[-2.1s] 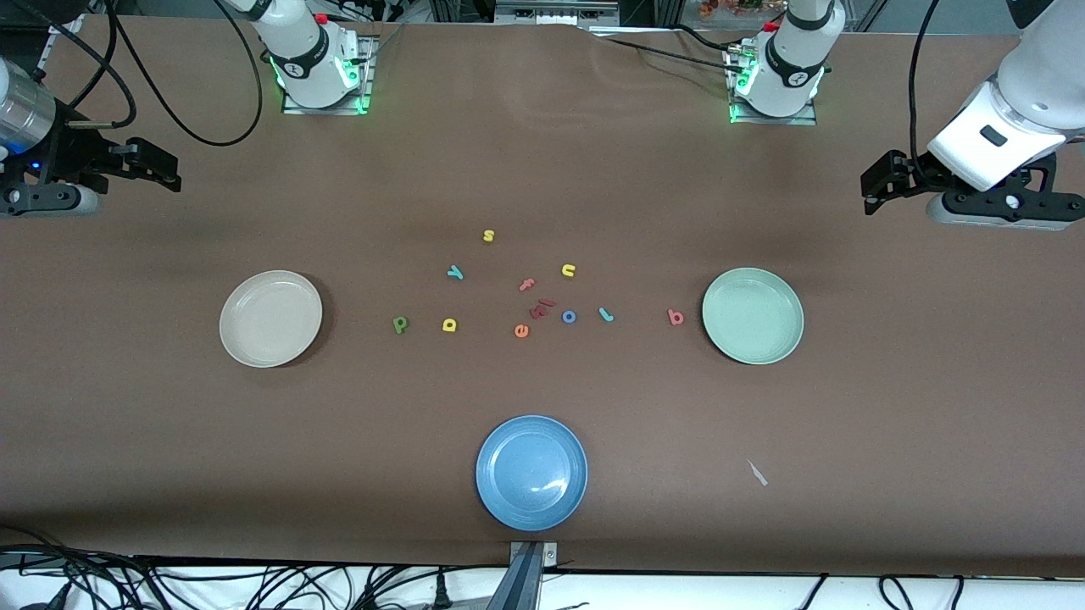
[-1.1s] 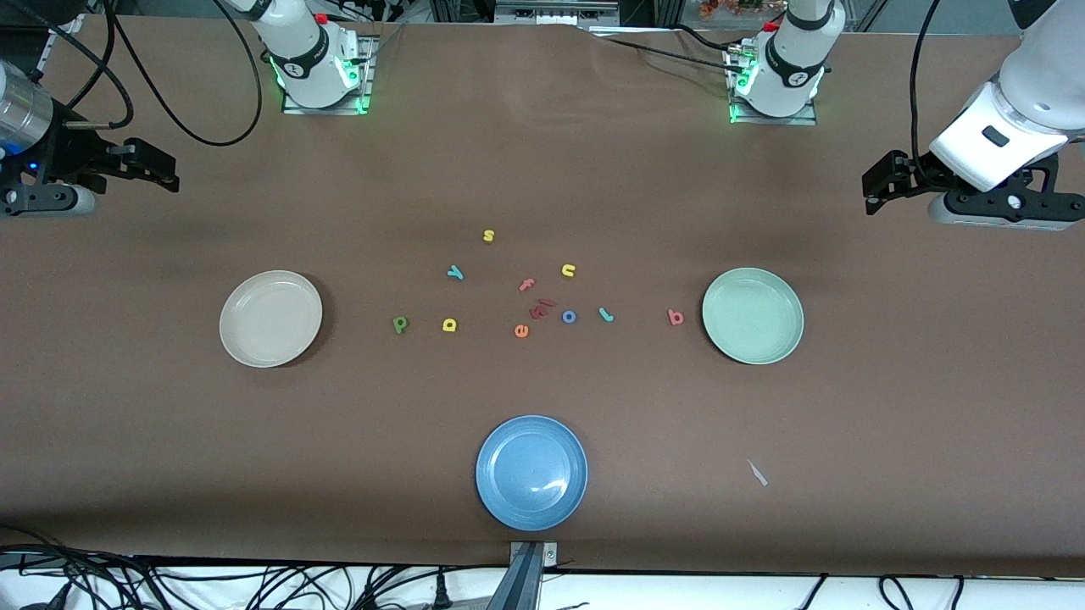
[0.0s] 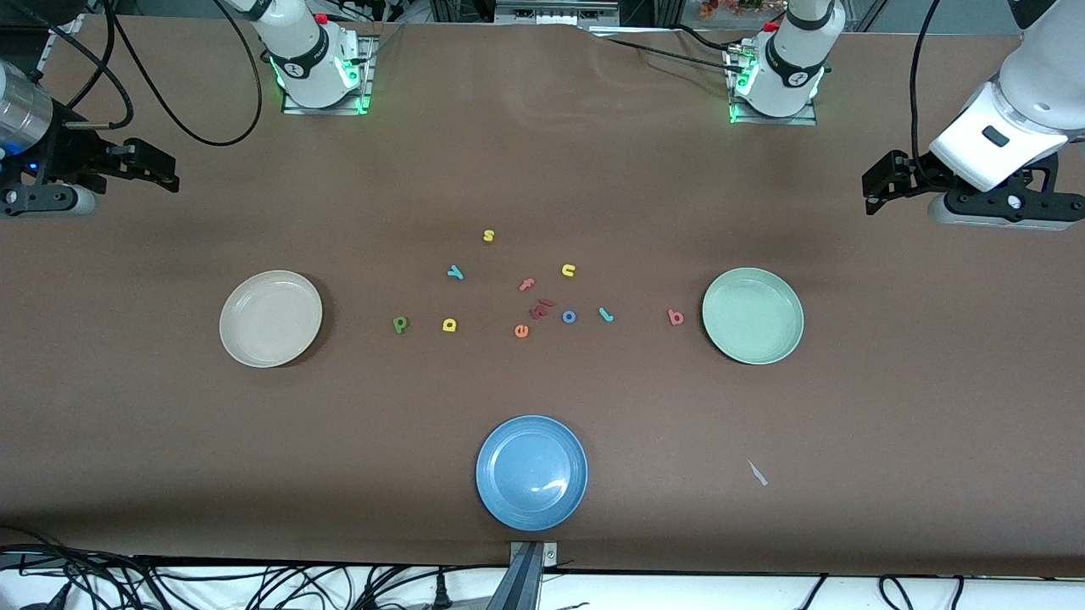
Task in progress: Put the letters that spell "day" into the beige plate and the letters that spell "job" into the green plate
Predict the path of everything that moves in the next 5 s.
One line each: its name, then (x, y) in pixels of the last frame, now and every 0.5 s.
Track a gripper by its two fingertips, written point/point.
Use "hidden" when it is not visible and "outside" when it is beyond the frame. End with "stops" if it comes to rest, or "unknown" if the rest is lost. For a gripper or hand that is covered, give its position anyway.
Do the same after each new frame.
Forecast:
robot's right gripper: (109, 188)/(175, 187) (109, 188)/(175, 187) (109, 188)/(175, 187) (109, 188)/(175, 187) (109, 188)/(175, 187) (109, 188)/(175, 187) (109, 188)/(175, 187) (109, 188)/(175, 187) (119, 188)/(184, 185) (159, 186)/(223, 182) (205, 196)/(268, 189)

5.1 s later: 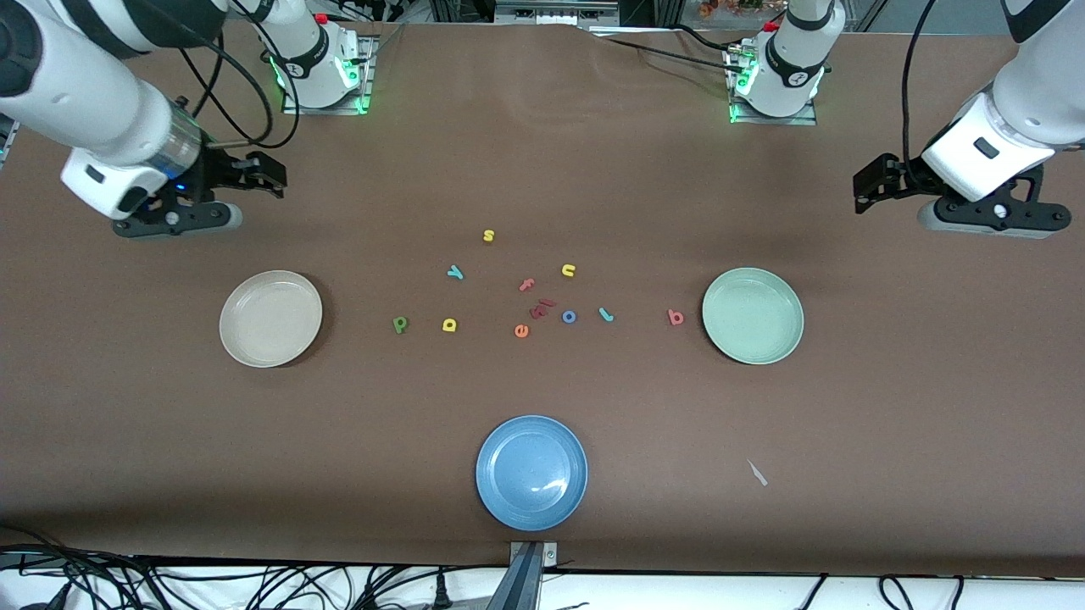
robot's left gripper: (858, 207)/(927, 213) (823, 230)/(884, 238) (738, 275)/(788, 287) (679, 313)/(726, 320) (654, 312)/(688, 313) (657, 317)/(682, 316) (664, 317)/(687, 315) (674, 319)/(686, 318) (702, 322)/(714, 320) (755, 319)/(768, 319) (745, 317)/(762, 318)
robot's right gripper: (215, 201)/(278, 193) (281, 248)/(338, 237) (323, 299)/(374, 288) (360, 316)/(405, 305) (366, 317)/(410, 306) (370, 319)/(413, 308) (376, 325)/(415, 314) (382, 325)/(411, 317) (389, 325)/(407, 320) (394, 325)/(407, 322) (368, 325)/(382, 322)

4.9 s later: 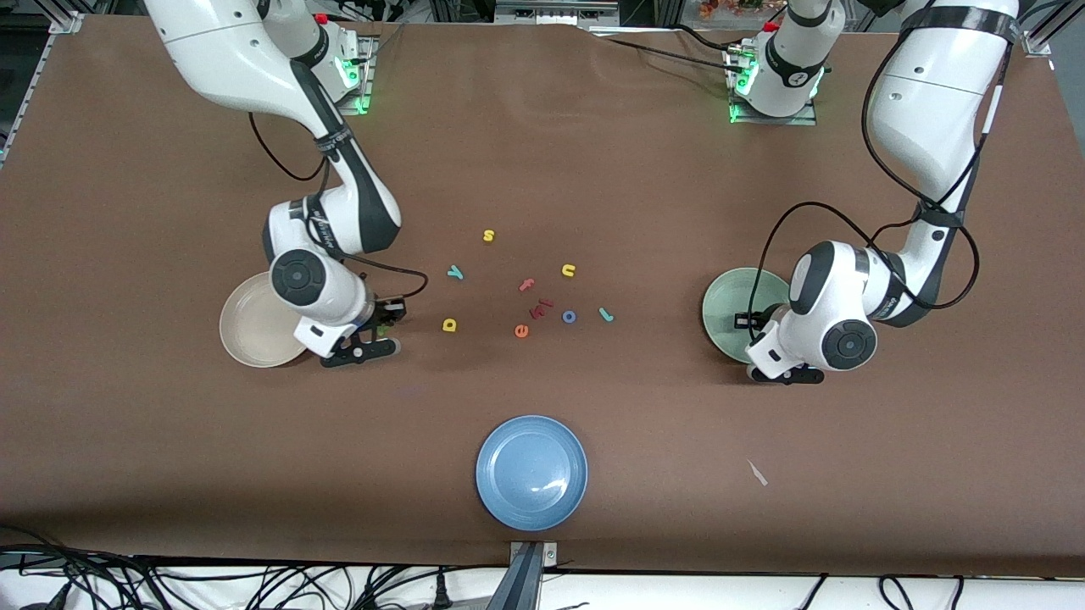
teal letter j: (605, 315) (605, 315) (605, 315) hidden hidden hidden hidden hidden hidden hidden (734, 319)
robot's left gripper: (746, 317)/(760, 317) (717, 327)/(761, 323) (628, 320)/(671, 304) (598, 325)/(629, 309) (593, 315)/(612, 304) (601, 313)/(604, 311) (662, 317)/(665, 315) (733, 319)/(737, 318) (726, 314)/(743, 311) (685, 323)/(728, 309) (610, 326)/(648, 302)
robot's right gripper: (375, 325)/(388, 322) (297, 320)/(310, 315) (277, 316)/(290, 311) (276, 317)/(316, 303) (342, 310)/(386, 304) (404, 318)/(448, 320) (421, 323)/(464, 329) (427, 325)/(460, 329) (436, 326)/(460, 329) (442, 328)/(454, 330) (410, 332)/(423, 333)

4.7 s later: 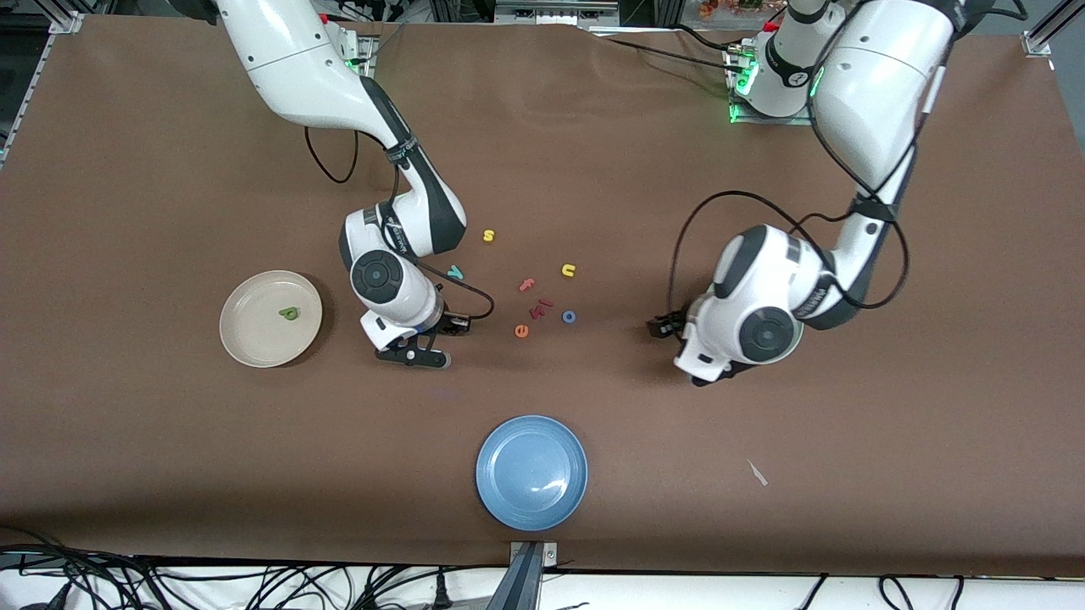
robot's left gripper: (656, 320)/(699, 304) (581, 330)/(616, 304) (567, 326)/(597, 302) (559, 331)/(584, 312) (555, 326)/(575, 311) (555, 320)/(568, 310) (562, 319)/(571, 312) (633, 324)/(643, 318) (700, 314)/(712, 310) (746, 323)/(761, 318) (743, 331)/(788, 316)
robot's right gripper: (439, 330)/(451, 331) (377, 333)/(391, 332) (312, 319)/(325, 316) (274, 320)/(292, 311) (299, 317)/(339, 294) (362, 305)/(398, 278) (400, 306)/(433, 275) (425, 298)/(455, 268) (431, 292)/(459, 260) (434, 290)/(458, 259) (440, 287)/(461, 259)

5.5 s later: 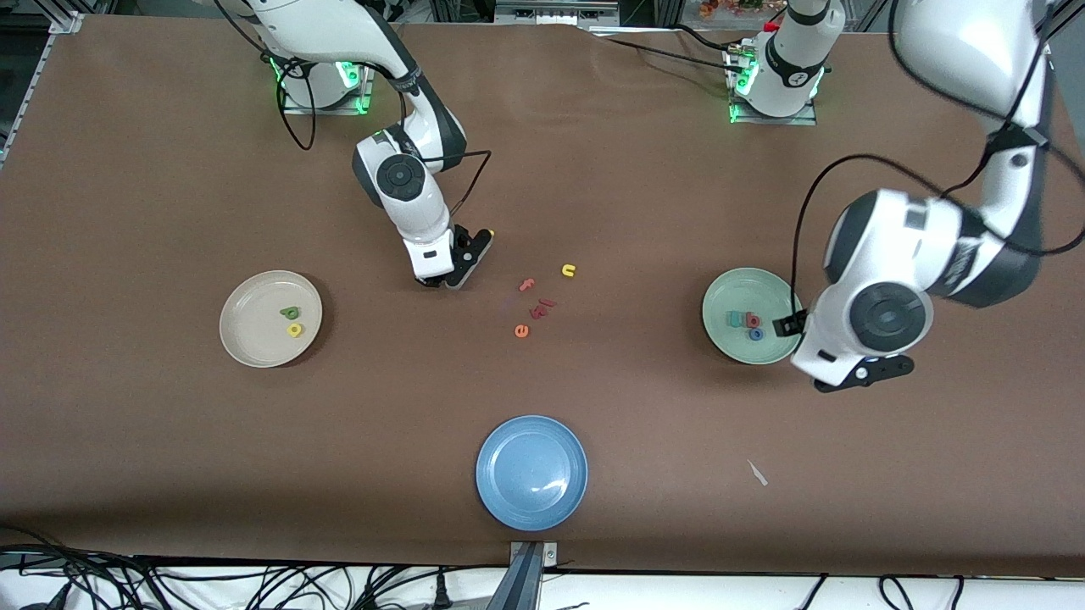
robot's left gripper: (790, 320)/(846, 305) (827, 275)/(893, 275) (848, 252)/(918, 256) (872, 228)/(940, 231) (875, 196)/(944, 199) (887, 223)/(957, 225) stops
robot's right gripper: (446, 283)/(456, 268) (447, 281)/(454, 272) (424, 289)/(432, 281) (329, 307)/(341, 301) (271, 320)/(289, 315) (274, 317)/(322, 308) (297, 289)/(347, 285) (322, 261)/(375, 259) (230, 228)/(290, 226) (157, 201)/(221, 200) (121, 182)/(187, 184)

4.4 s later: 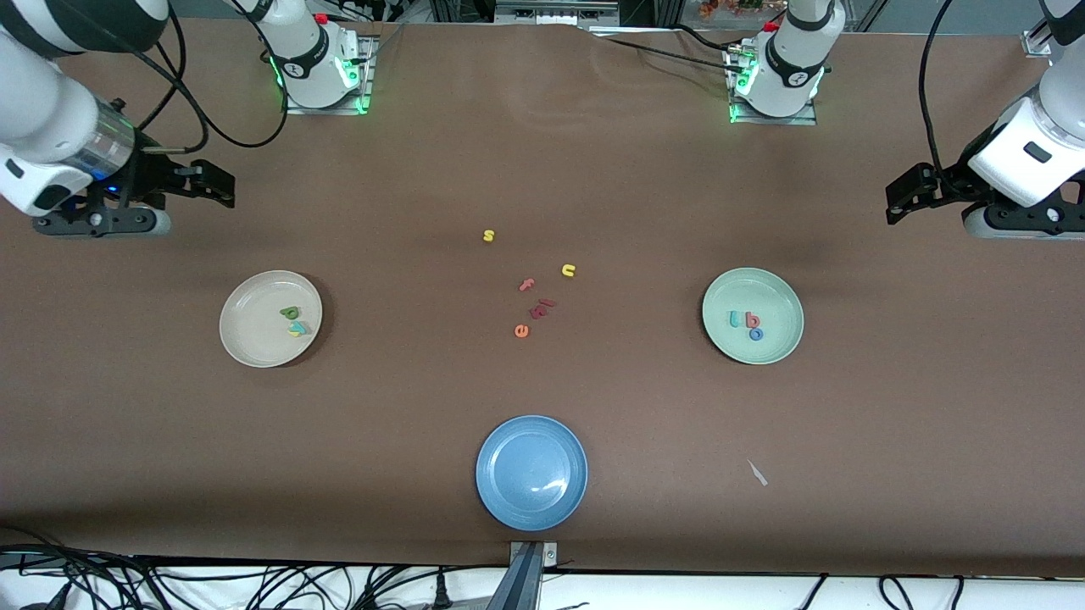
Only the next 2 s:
robot's right gripper: (166, 204)/(229, 202) (122, 182)/(188, 184) (115, 184)/(180, 187) (105, 187)/(169, 191) (108, 188)/(172, 191)

